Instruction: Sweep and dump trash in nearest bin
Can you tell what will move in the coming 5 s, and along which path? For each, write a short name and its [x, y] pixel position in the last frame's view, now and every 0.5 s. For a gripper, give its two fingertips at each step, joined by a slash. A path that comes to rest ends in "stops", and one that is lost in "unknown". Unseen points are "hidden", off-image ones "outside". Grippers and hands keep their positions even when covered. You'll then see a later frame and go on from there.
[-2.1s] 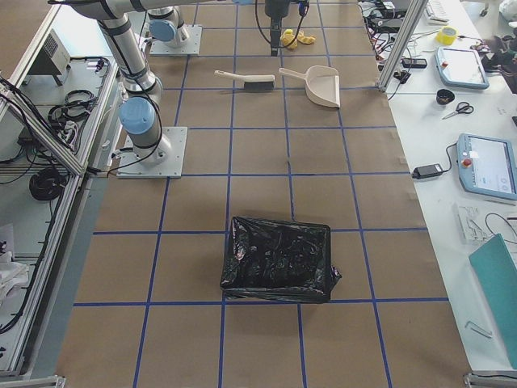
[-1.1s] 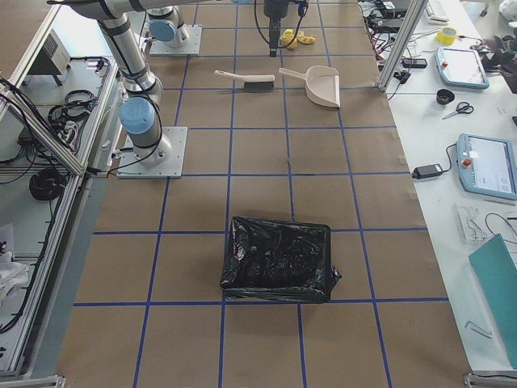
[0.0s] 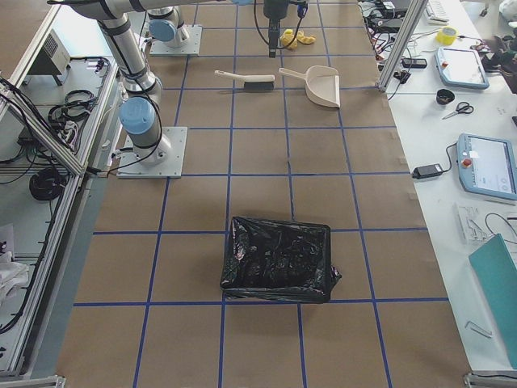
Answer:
robot's left gripper: outside/[274, 7] outside/[274, 6] outside/[276, 9] [283, 2]/[279, 13] [294, 9]/[292, 19] [302, 20]/[302, 30] [314, 42]/[315, 53] [314, 63]/[313, 75] [305, 72]/[302, 84] [296, 70]/[293, 82] [295, 70]/[294, 82]
robot's right gripper: [273, 42]/[272, 57] [272, 44]/[271, 59] [255, 53]/[253, 68] [239, 54]/[239, 68] [233, 56]/[232, 70] [229, 64]/[228, 76] [226, 73]/[226, 84] [224, 74]/[224, 84] [224, 75]/[224, 83] [223, 76]/[223, 80] [222, 72]/[221, 76]

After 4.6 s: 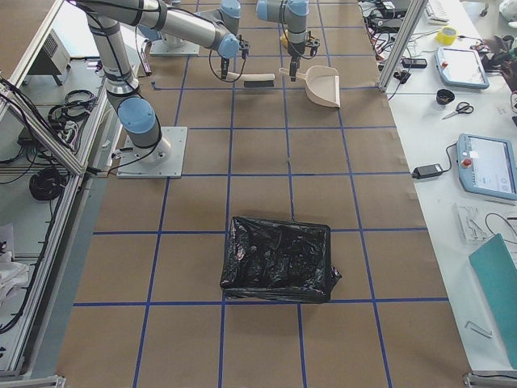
beige hand brush with dark bristles: [249, 78] [246, 80] [243, 82] [241, 83] [241, 83] [241, 83] [242, 83] [242, 83] [244, 82] [252, 75] [260, 69]
beige dustpan: [319, 84] [319, 84] [319, 84] [319, 83] [322, 74] [326, 52] [325, 35] [318, 24] [312, 15] [305, 11] [298, 6]
robot's left gripper: [296, 70]/[293, 82] [295, 71]/[293, 82] [292, 72]/[291, 83] [290, 75]/[289, 80] [295, 69]/[294, 73] [301, 43]/[299, 47] [301, 19]/[298, 23] [300, 4]/[296, 7] outside outside outside
robot's right gripper: [223, 76]/[223, 80] [222, 72]/[221, 76] [218, 72]/[216, 75] [217, 72]/[214, 75] [217, 72]/[214, 75] [217, 72]/[214, 75] [218, 72]/[215, 74] [218, 71]/[215, 74] [218, 71]/[215, 74] [219, 70]/[216, 73] [228, 62]/[225, 65]

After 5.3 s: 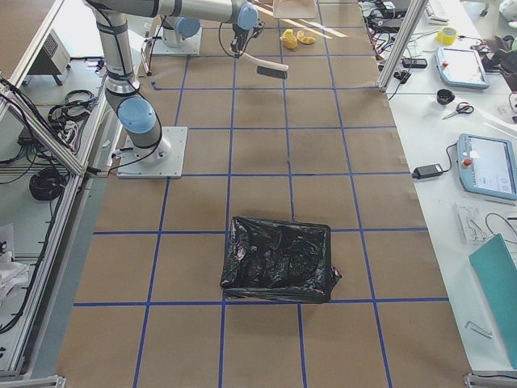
beige hand brush with dark bristles: [264, 65] [274, 58] [284, 50] [289, 45] [290, 43] [291, 41] [291, 38] [291, 32] [291, 29] [290, 32] [289, 35]
beige dustpan: [294, 4] [295, 9] [296, 14] stops
round yellow potato-like piece: [289, 42] [289, 42] [289, 42] [289, 41] [290, 39] [291, 37] [291, 36] hidden hidden hidden [284, 22]
small yellow chunk: [288, 33] [288, 33] [288, 33] [288, 33] [288, 32] [289, 31] [289, 31] hidden hidden hidden [284, 16]
golden croissant: [305, 38] [305, 38] [305, 38] [305, 38] [305, 37] [305, 37] [305, 33] [304, 25] [303, 19] stops
robot's left gripper: outside outside outside stops
robot's right gripper: [238, 56]/[236, 59] [259, 49]/[256, 52] [265, 42]/[263, 45] [269, 34]/[267, 37] [270, 36]/[268, 39] [271, 37]/[270, 39] [271, 33]/[270, 37] [271, 30]/[272, 34] [269, 25]/[270, 29] [271, 19]/[271, 23] [266, 27]/[266, 30]

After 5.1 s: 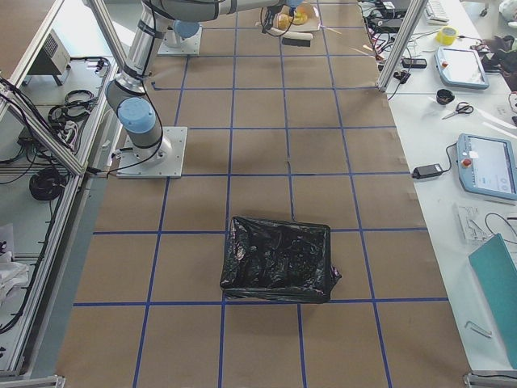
beige hand brush with dark bristles: [288, 36] [274, 51] [260, 66] [249, 78] [249, 79] stops
robot's left gripper: [297, 0]/[292, 0] outside outside outside outside outside outside outside outside outside outside
robot's right gripper: [264, 30]/[264, 33] [247, 49]/[247, 53] [227, 67]/[227, 71] [224, 73]/[223, 76] [223, 73]/[222, 77] [223, 74]/[222, 77] [223, 75]/[222, 79] [223, 76]/[222, 80] [225, 73]/[223, 81] [235, 65]/[233, 76] [250, 43]/[248, 57]

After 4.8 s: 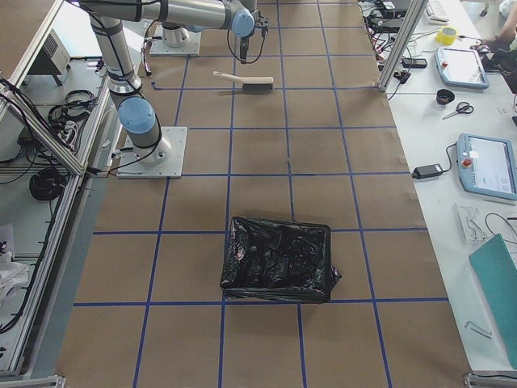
beige dustpan: hidden hidden hidden hidden [344, 6] [340, 20] [337, 35] [332, 52] [328, 68] [325, 74] [323, 76]
robot's left gripper: outside outside outside outside outside [315, 9]/[313, 13] [306, 29]/[306, 33] [308, 51]/[308, 54] [300, 62]/[300, 66] [297, 64]/[297, 68] [293, 68]/[293, 72]
robot's right gripper: [246, 50]/[244, 64] [260, 36]/[259, 50] [270, 45]/[270, 61] stops

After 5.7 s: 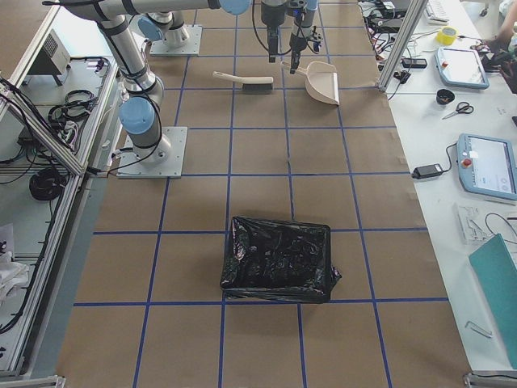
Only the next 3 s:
robot's left gripper: [291, 70]/[291, 74] [292, 67]/[292, 76] [294, 54]/[295, 66] [296, 30]/[297, 41] [284, 6]/[286, 18] outside outside

